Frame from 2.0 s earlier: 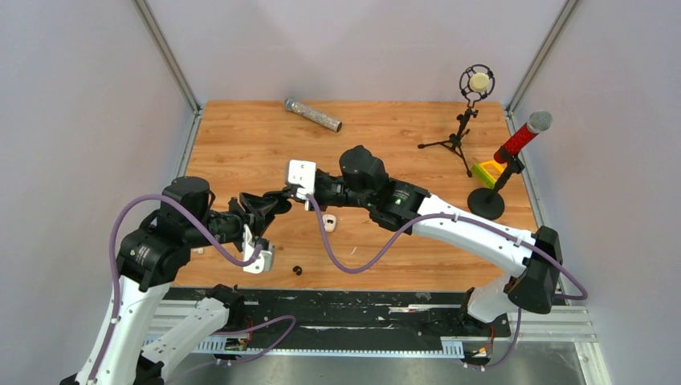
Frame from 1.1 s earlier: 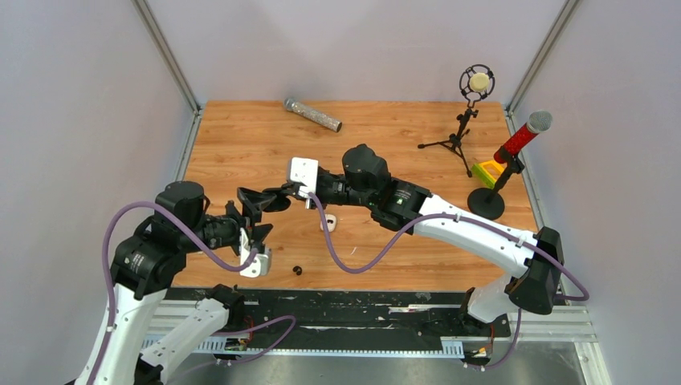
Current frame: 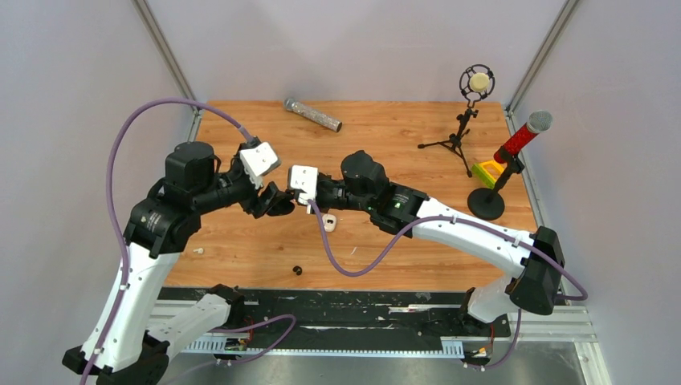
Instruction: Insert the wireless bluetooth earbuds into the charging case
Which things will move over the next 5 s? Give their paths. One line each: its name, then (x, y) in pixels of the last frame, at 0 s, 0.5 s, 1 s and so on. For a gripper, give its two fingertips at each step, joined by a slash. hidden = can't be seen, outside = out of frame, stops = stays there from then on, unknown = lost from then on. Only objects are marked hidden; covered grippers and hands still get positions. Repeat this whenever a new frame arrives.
black charging case: (280, 205) (280, 204) (281, 200) (279, 199) (270, 204) (261, 209) (255, 214) stops
robot's left gripper: (271, 172)/(286, 194) (272, 180)/(281, 194) (277, 188)/(279, 191) (276, 190)/(276, 190) (266, 196)/(266, 196) (255, 202)/(255, 202) (248, 210)/(248, 210) stops
robot's right gripper: (285, 196)/(286, 193) (286, 195)/(286, 192) (287, 192)/(288, 188) (286, 193)/(288, 182) (291, 201)/(296, 168) (303, 213)/(312, 200) (306, 257)/(315, 248) (298, 265)/(304, 257) (294, 267)/(298, 260) (295, 277)/(298, 270) (298, 274)/(298, 273)

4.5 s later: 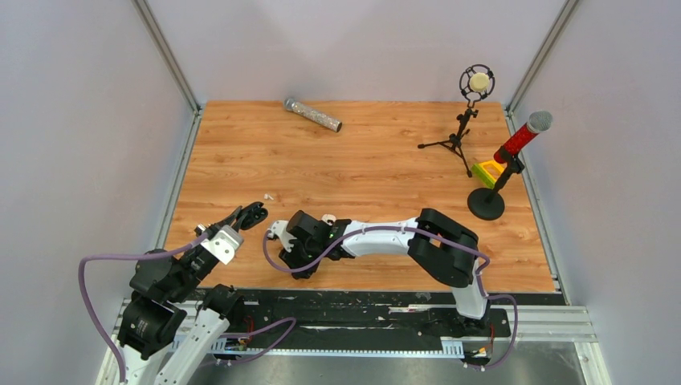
black charging case: (253, 216) (253, 216) (268, 236) hidden hidden hidden hidden hidden hidden hidden hidden
robot's left gripper: (246, 209)/(246, 209) (246, 210)/(246, 210) (264, 229)/(264, 229) (279, 238)/(279, 238) (280, 239)/(280, 239) (280, 237)/(280, 237) (280, 236)/(280, 236) stops
robot's right gripper: (296, 277)/(298, 271) (299, 273)/(300, 272) (315, 233)/(315, 231) (296, 250)/(296, 248) (295, 247)/(295, 245) (294, 249)/(294, 247) (292, 248)/(292, 246) (291, 244)/(291, 242) stops

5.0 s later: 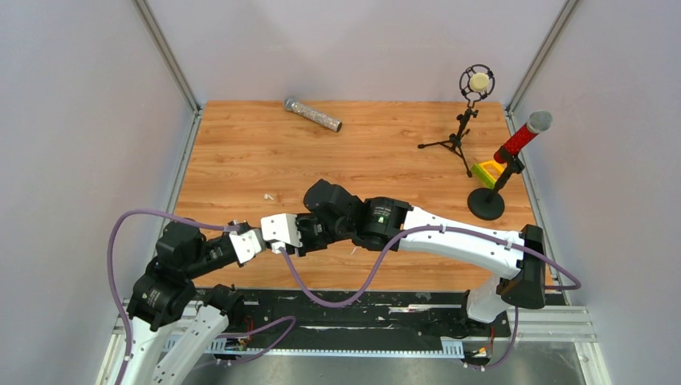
robot's left gripper: (279, 231)/(279, 231) (279, 230)/(279, 230) (278, 224)/(278, 224) (279, 223)/(279, 223) (276, 216)/(276, 216) (280, 211)/(280, 211) (283, 213)/(283, 213) (283, 212)/(283, 212) (281, 210)/(283, 214) (276, 205)/(280, 213) (270, 195)/(275, 202)
robot's right gripper: (290, 246)/(288, 238) (290, 248)/(288, 237) (289, 251)/(288, 232) (287, 254)/(284, 229) (317, 223)/(325, 194) (301, 236)/(299, 212) (295, 234)/(293, 219) stops

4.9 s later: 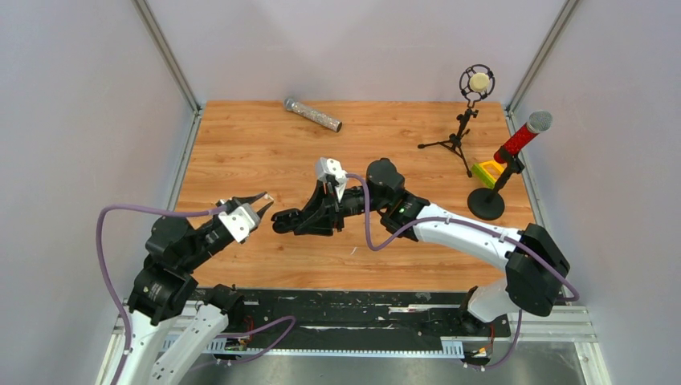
black charging case: (285, 221) (286, 226) (289, 218) (341, 165) (372, 172) (385, 175) stops
white charging case: hidden hidden hidden (329, 222) (329, 222) (329, 222) (329, 222) hidden hidden hidden (292, 192)
robot's left gripper: (268, 194)/(273, 201) (281, 206)/(285, 213) (275, 200)/(282, 213) (247, 181)/(273, 204) (248, 190)/(275, 212) (247, 189)/(275, 210) (245, 190)/(273, 210) (241, 190)/(270, 210) (242, 190)/(271, 209) (248, 193)/(275, 211) (282, 201)/(301, 222)
robot's right gripper: (294, 231)/(292, 223) (293, 233)/(292, 224) (297, 223)/(297, 215) (343, 170)/(348, 168) (381, 177)/(385, 180) (382, 172)/(395, 182) (339, 201)/(361, 187) (324, 231)/(335, 207) (326, 234)/(332, 217) (325, 227)/(331, 211) (290, 204)/(299, 183)

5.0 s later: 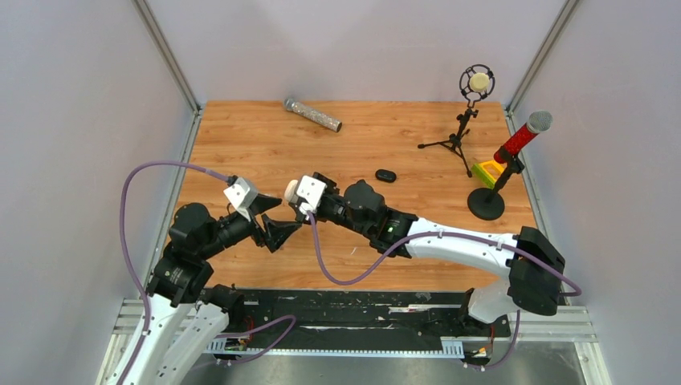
white charging case: (292, 192) (299, 191) (301, 195) (300, 196) (300, 195) (300, 197) (302, 206) (303, 212) (304, 213) (307, 212) (311, 216)
robot's left gripper: (283, 201)/(301, 222) (282, 188)/(297, 202) (284, 184)/(296, 193) (289, 187)/(299, 195) (298, 195)/(298, 195) (298, 202)/(298, 202) (300, 214)/(301, 216) (301, 214)/(302, 216) (302, 215)/(303, 218) (303, 211)/(304, 214) (305, 209)/(306, 213)
robot's right gripper: (290, 203)/(299, 183) (295, 204)/(305, 183) (295, 208)/(304, 187) (294, 209)/(303, 187) (294, 209)/(302, 187) (305, 219)/(314, 180) (309, 231)/(306, 205) (305, 231)/(302, 214) (302, 226)/(301, 218) (306, 224)/(304, 215) (308, 223)/(307, 214)

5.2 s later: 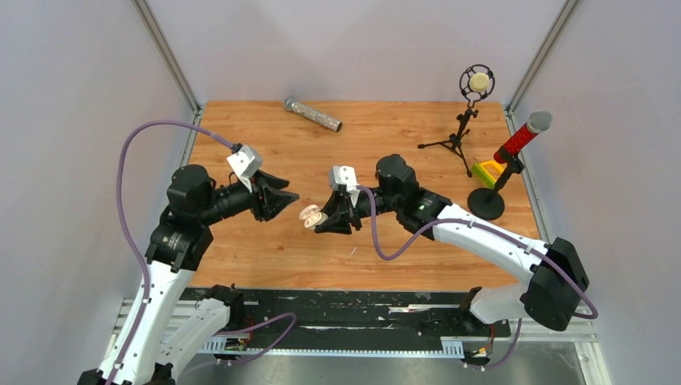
white charging case: (313, 217) (319, 209) (328, 192) (332, 183) (317, 191) (314, 194) (314, 193) (315, 192) (325, 193) (334, 186) (339, 170)
white earbud: hidden hidden hidden (198, 251) (198, 251) (203, 249) (214, 246) (225, 243) (273, 229) (309, 219) (311, 220)
robot's left gripper: (290, 184)/(299, 196) (285, 177)/(297, 192) (256, 186)/(275, 199) (209, 202)/(230, 211) (172, 248)/(184, 256) (185, 247)/(193, 258) (194, 250)/(198, 257) (212, 249)/(212, 249) (275, 219)/(275, 219) (308, 222)/(310, 223) (311, 198)/(316, 212)
robot's right gripper: (315, 230)/(313, 221) (317, 233)/(316, 224) (329, 203)/(330, 196) (333, 196)/(334, 189) (317, 207)/(318, 199) (313, 209)/(314, 200) (313, 207)/(315, 198) (314, 207)/(315, 198) (320, 208)/(322, 199) (336, 202)/(340, 194) (340, 184)/(344, 176)

